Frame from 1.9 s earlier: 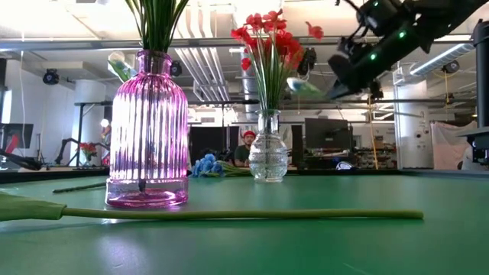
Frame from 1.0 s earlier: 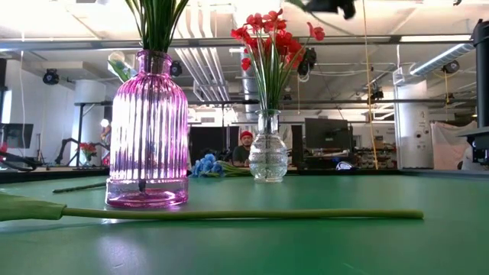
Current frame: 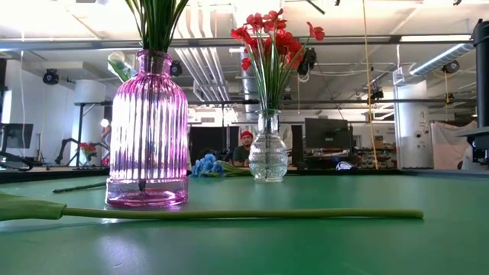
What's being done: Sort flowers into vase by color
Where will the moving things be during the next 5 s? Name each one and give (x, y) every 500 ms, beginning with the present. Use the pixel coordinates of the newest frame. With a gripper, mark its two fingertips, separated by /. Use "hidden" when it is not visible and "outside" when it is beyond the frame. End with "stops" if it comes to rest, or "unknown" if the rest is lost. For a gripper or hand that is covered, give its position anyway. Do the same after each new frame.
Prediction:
robot's left gripper: outside outside outside outside (164, 1)/(164, 1) (169, 39)/(169, 39) (166, 41)/(166, 41) (166, 34)/(166, 34) (164, 41)/(164, 41) (166, 40)/(166, 40) (168, 38)/(168, 38)

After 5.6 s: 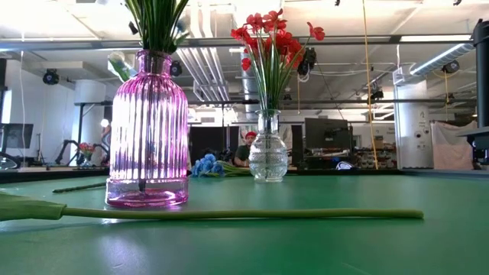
white tulip: (173, 44) (173, 45) (173, 49) (174, 57) (173, 63) stops
robot's left gripper: (173, 50)/(173, 50) (174, 51)/(174, 51) (176, 55)/(177, 55) (176, 66)/(176, 66) (173, 72)/(173, 72) (169, 74)/(173, 74) (158, 49)/(167, 47) outside outside outside outside
robot's right gripper: outside outside outside outside outside outside outside outside outside outside (354, 54)/(347, 95)

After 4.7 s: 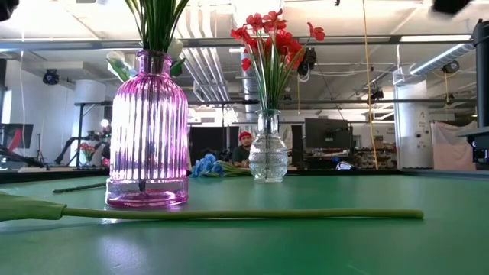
white tulip: (172, 212) (172, 212) (172, 212) (186, 217) (199, 220) (222, 105) hidden hidden hidden hidden hidden
robot's right gripper: outside (283, 112)/(294, 129) (203, 121)/(226, 129) (214, 197)/(230, 190) (216, 189)/(217, 189) (180, 72)/(180, 72) outside outside outside outside outside

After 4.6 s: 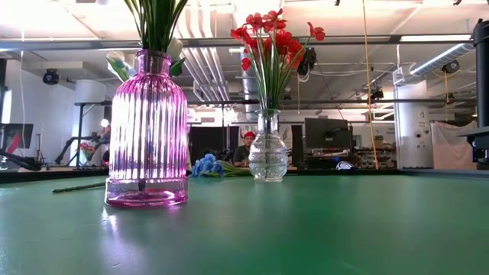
robot's left gripper: outside outside outside outside (168, 18)/(168, 18) (163, 64)/(163, 64) (164, 76)/(164, 76) (164, 90)/(164, 90) (163, 90)/(165, 89) (159, 70)/(164, 67) (149, 18)/(152, 9)

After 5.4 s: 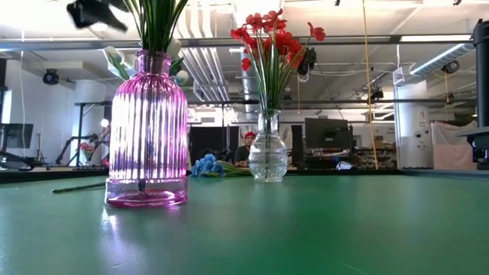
red flower bunch: (122, 180) (122, 180) (122, 180) (122, 180) (122, 180) (126, 178) (134, 165) (147, 126) (164, 76) hidden hidden
robot's left gripper: (128, 27)/(130, 12) (101, 90)/(108, 81) (118, 121)/(130, 116) (111, 144)/(129, 142) (117, 166)/(136, 171) (120, 179)/(128, 182) (115, 180)/(115, 180) (102, 133)/(102, 133) (112, 58)/(112, 58) outside outside

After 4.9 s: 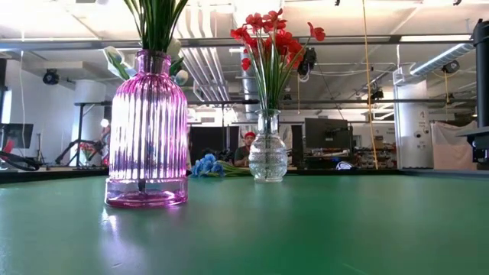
red flower bunch: hidden hidden hidden hidden hidden (345, 17) (329, 27) (309, 30) (302, 36) (295, 42) (290, 47)
robot's right gripper: outside outside outside outside outside outside (325, 3)/(325, 4) (306, 25)/(306, 26) (299, 29)/(299, 30) (297, 35)/(297, 35) (286, 56)/(286, 56)

